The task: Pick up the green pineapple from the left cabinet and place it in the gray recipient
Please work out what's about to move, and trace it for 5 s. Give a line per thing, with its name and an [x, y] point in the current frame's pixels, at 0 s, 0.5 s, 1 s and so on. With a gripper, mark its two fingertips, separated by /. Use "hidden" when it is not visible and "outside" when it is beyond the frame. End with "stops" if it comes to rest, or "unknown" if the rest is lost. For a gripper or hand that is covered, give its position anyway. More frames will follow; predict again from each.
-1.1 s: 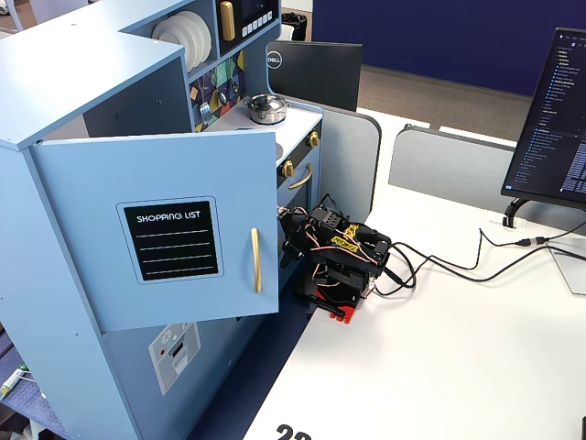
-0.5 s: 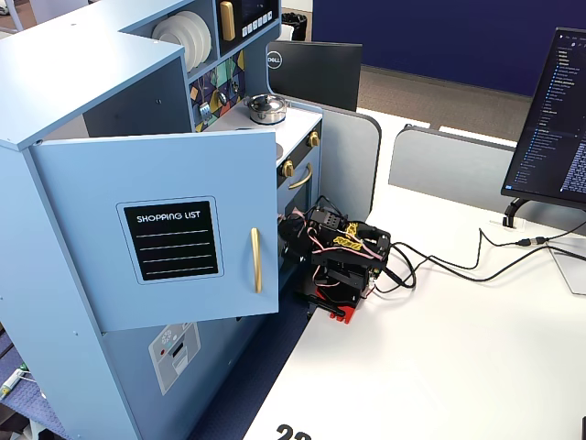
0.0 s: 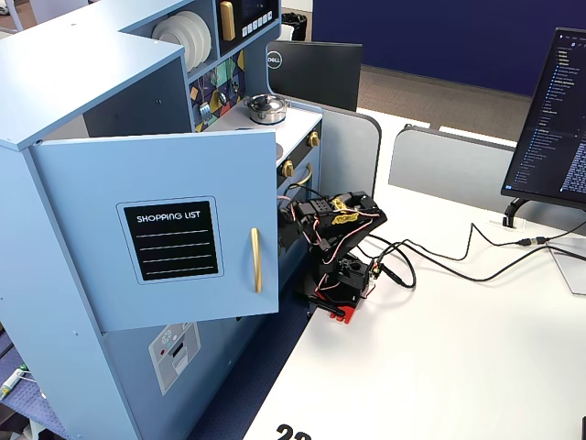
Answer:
black robot gripper: [266, 262]/[270, 265] [224, 248]/[232, 259] [198, 237]/[208, 254] [179, 231]/[187, 250] [168, 232]/[174, 247] [183, 235]/[188, 247] [217, 194]/[219, 207] [234, 143]/[228, 153] [237, 133]/[226, 143] [234, 141]/[222, 153] [245, 183]/[238, 192]

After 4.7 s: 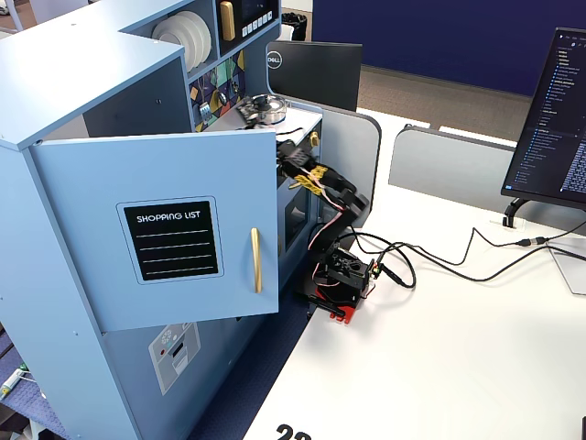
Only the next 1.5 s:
black robot gripper: [233, 145]/[221, 158] [253, 209]/[249, 216] [272, 261]/[275, 264] [285, 269]/[288, 270]

